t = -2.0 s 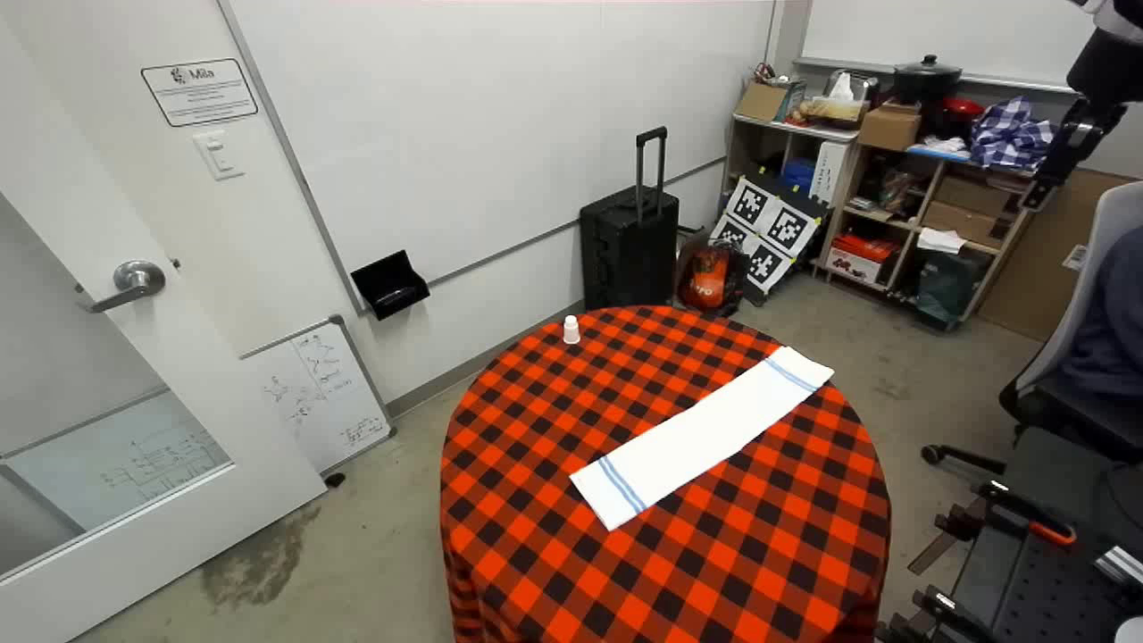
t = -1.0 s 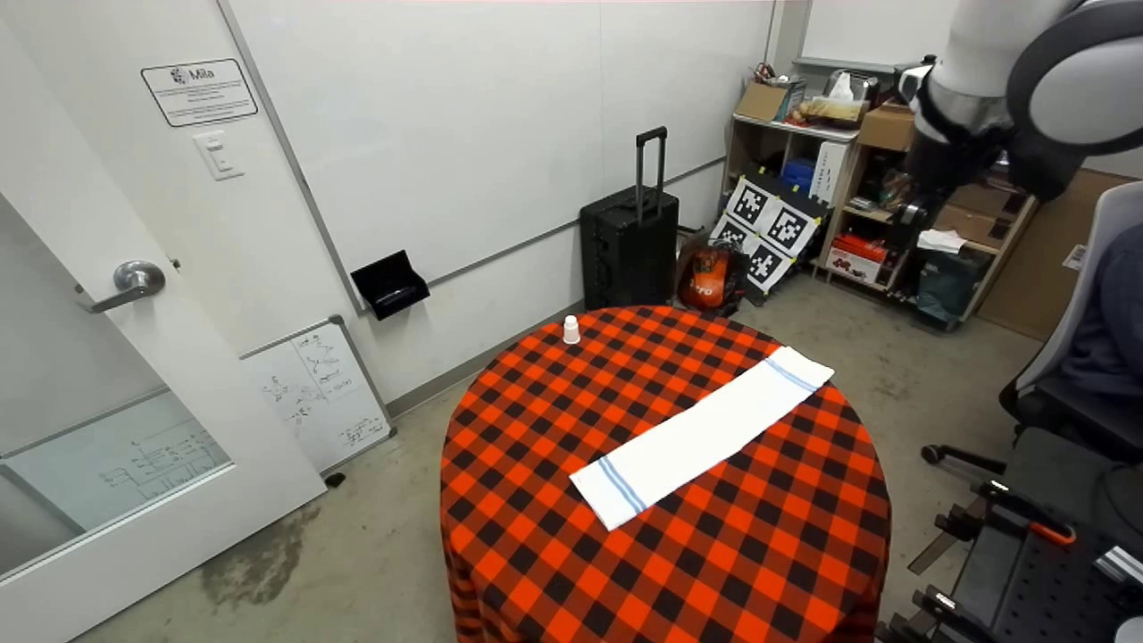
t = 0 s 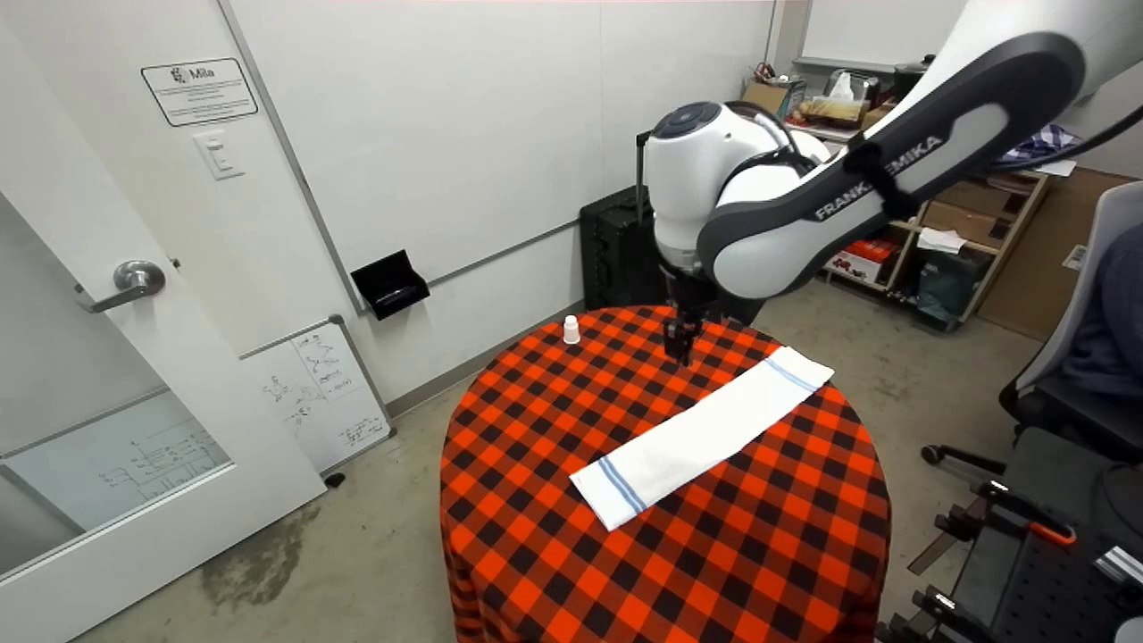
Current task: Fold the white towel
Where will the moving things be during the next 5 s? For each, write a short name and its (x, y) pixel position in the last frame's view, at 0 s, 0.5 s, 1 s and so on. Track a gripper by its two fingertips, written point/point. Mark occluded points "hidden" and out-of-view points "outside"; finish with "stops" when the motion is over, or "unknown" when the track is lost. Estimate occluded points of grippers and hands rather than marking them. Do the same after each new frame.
gripper: (714, 321)/(687, 361) (674, 363)/(643, 400) (642, 403)/(609, 437) (633, 437)/(603, 471) (618, 458)/(590, 493) (616, 458)/(589, 493) (623, 467)/(594, 500) (626, 477)/(595, 507) (624, 484)/(593, 511) (618, 494)/(601, 510) (615, 499)/(602, 511)

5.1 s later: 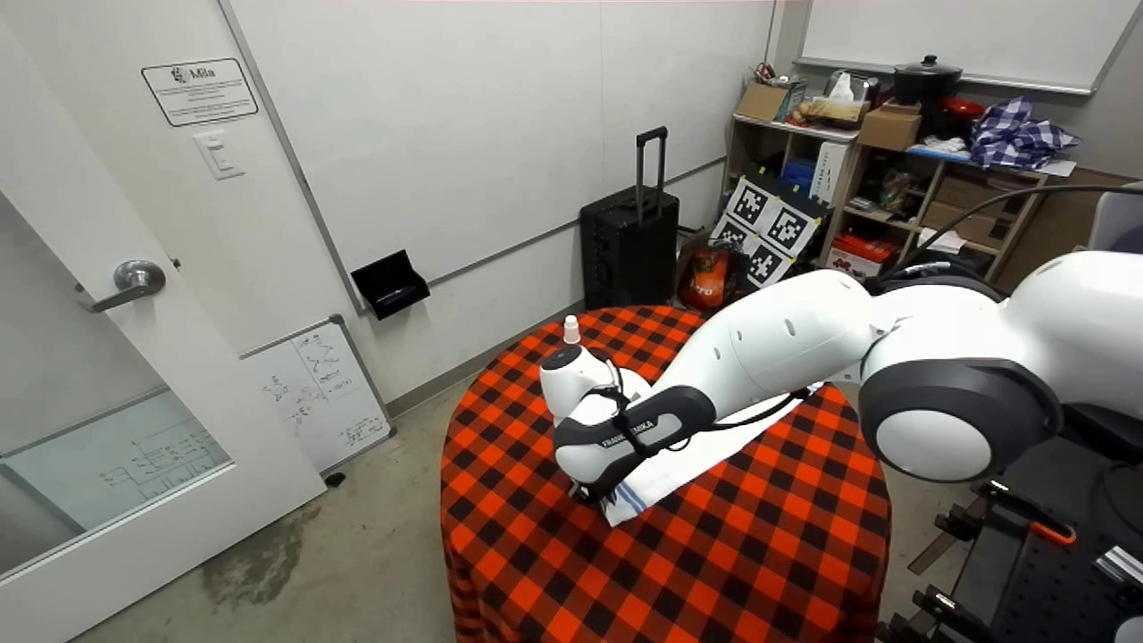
white towel with blue stripes: (704, 434) (680, 434) (656, 434) (626, 436) (583, 445) (592, 436) (631, 411) (681, 404) (675, 412) (665, 421) (655, 430)
gripper: (613, 501)/(604, 509) (602, 496)/(600, 497) (560, 441)/(559, 443) (513, 412)/(511, 415) (469, 379)/(467, 381) (540, 327)/(539, 329) (661, 303)/(660, 305) (730, 293)/(729, 295) (732, 296)/(731, 299) (695, 340)/(694, 342) (638, 376)/(637, 378)

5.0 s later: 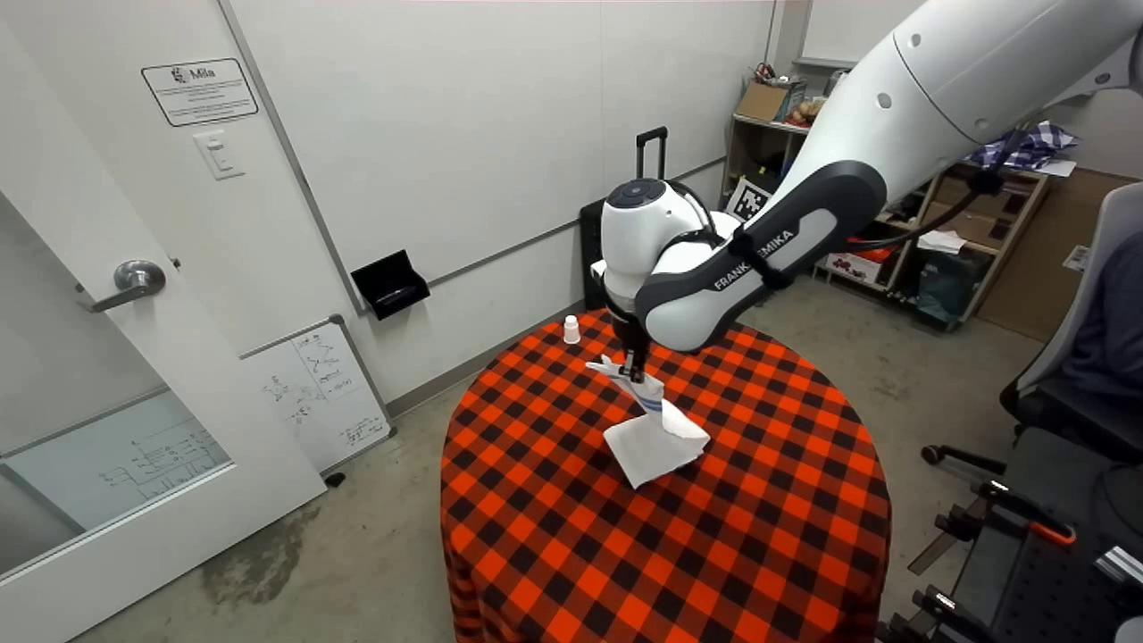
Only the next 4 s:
gripper: (638, 376)/(637, 378) (621, 394)/(621, 396) (617, 398)/(616, 400) (649, 379)/(648, 381) (673, 407)/(671, 408) (694, 416)/(690, 420) (707, 405)/(692, 421) (719, 367)/(699, 393) (744, 373)/(718, 398)

